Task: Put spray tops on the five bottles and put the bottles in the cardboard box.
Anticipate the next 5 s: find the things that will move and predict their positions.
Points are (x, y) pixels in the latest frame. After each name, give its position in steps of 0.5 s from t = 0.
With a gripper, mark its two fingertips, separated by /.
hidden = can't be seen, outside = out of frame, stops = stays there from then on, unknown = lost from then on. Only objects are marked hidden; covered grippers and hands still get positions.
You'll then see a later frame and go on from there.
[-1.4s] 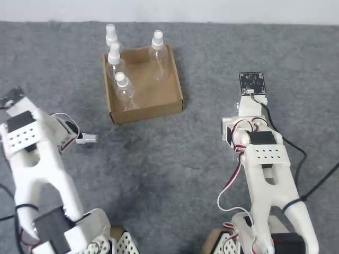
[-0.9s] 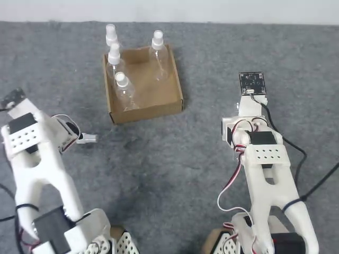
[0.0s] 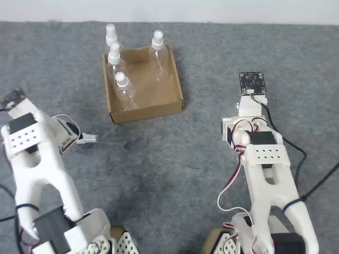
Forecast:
white spray top with tube: (79, 138) (79, 138) (79, 138) (79, 138) (79, 138) hidden hidden hidden (69, 144) stops
left gripper: (74, 131)/(60, 143) (80, 134)/(62, 139) (86, 138)/(65, 134) (92, 142)/(67, 130) (94, 144)/(71, 129) (100, 149)/(77, 129) (96, 149)/(77, 130) (95, 153)/(76, 131) (88, 154)/(68, 132) (81, 152)/(61, 131) (74, 155)/(58, 131)

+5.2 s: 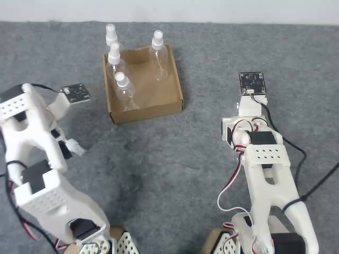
white spray top with tube: (69, 144) (69, 144) (69, 144) (69, 144) (69, 144) (71, 143) (73, 142) (75, 142) (75, 144) (71, 151) (67, 158)
left gripper: (70, 158)/(57, 132) (69, 157)/(57, 132) (68, 156)/(57, 132) (67, 155)/(56, 132) (63, 154)/(56, 132) (63, 152)/(61, 132) (73, 151)/(72, 132) (79, 150)/(78, 135) (81, 152)/(80, 139) (77, 158)/(76, 146) (73, 164)/(71, 152)

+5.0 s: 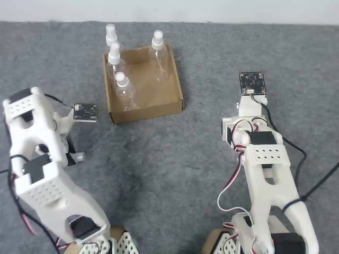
white spray top with tube: (67, 158) (59, 159) (51, 161) hidden hidden (47, 145) (48, 143) (47, 137) (45, 128) (39, 119) (41, 113)
left gripper: (73, 164)/(71, 152) (66, 165)/(64, 153) (60, 165)/(57, 154) (58, 154)/(52, 145) (57, 139)/(48, 133) (59, 133)/(49, 130) (58, 130)/(47, 131) (53, 124)/(42, 128) (47, 117)/(37, 122) (36, 107)/(28, 115) (32, 102)/(27, 111)

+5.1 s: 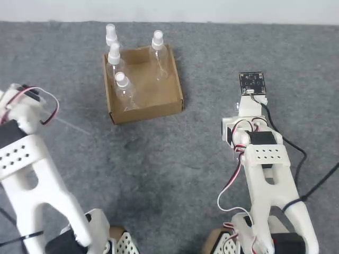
white spray top with tube: (41, 112) (47, 105) (52, 98) (68, 89) (91, 77) (93, 85) (93, 91) (89, 93) (87, 94) (89, 94) (98, 97)
clear plastic bottle: (245, 120) (245, 119) (245, 118) (241, 118) (234, 118) (227, 123) (221, 128) (217, 132) (214, 133) (201, 136) (197, 136)
left gripper: (32, 101)/(27, 110) (37, 94)/(33, 104) (41, 88)/(39, 97) (57, 77)/(55, 87) (81, 65)/(78, 74) (85, 68)/(81, 81) (84, 72)/(78, 85) (79, 76)/(75, 86) (76, 80)/(73, 88) (78, 80)/(74, 88) (87, 81)/(83, 89)
right gripper: (231, 125)/(257, 123) (231, 124)/(257, 122) (231, 123)/(257, 121) (226, 121)/(252, 118) (218, 119)/(245, 115) (211, 122)/(237, 116) (205, 126)/(231, 119) (199, 128)/(224, 119) (198, 129)/(222, 119) (185, 133)/(207, 120) (181, 136)/(202, 120)

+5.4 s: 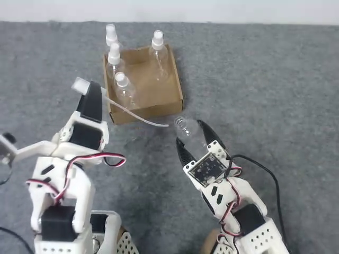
white spray top with tube: (105, 98) (112, 99) (115, 99) (114, 98) (117, 96) (124, 97) (133, 102) (143, 107) (152, 111) (165, 120) (166, 121)
left gripper: (95, 81)/(90, 90) (103, 82)/(97, 90) (106, 82)/(101, 90) (105, 81)/(99, 89) (109, 80)/(103, 89) (116, 81)/(109, 90) (126, 85)/(119, 94) (137, 90)/(129, 98) (146, 93)/(138, 101) (160, 101)/(152, 107) (160, 103)/(153, 108)

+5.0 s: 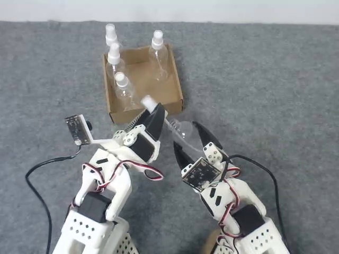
white spray top with tube: (166, 121) (177, 129) (177, 129) (177, 129) (177, 128) (177, 123) (172, 124) (168, 128) (172, 130) (180, 138) (181, 139)
clear plastic bottle: (191, 139) (191, 139) (191, 139) (191, 139) (191, 139) (190, 135) (186, 137) (181, 141) (182, 140) (183, 140) (180, 137)
left gripper: (160, 103)/(153, 108) (175, 113)/(166, 117) (188, 122)/(167, 125) (173, 114)/(150, 120) (158, 113)/(134, 119) (134, 100)/(112, 109) (135, 96)/(114, 106) (141, 97)/(119, 106) (154, 103)/(132, 108) (175, 115)/(151, 116) (175, 120)/(150, 121)
right gripper: (174, 140)/(193, 121) (174, 141)/(194, 121) (174, 141)/(193, 121) (174, 140)/(193, 121) (174, 139)/(193, 120) (172, 134)/(193, 115) (167, 136)/(188, 116) (162, 139)/(183, 119) stops

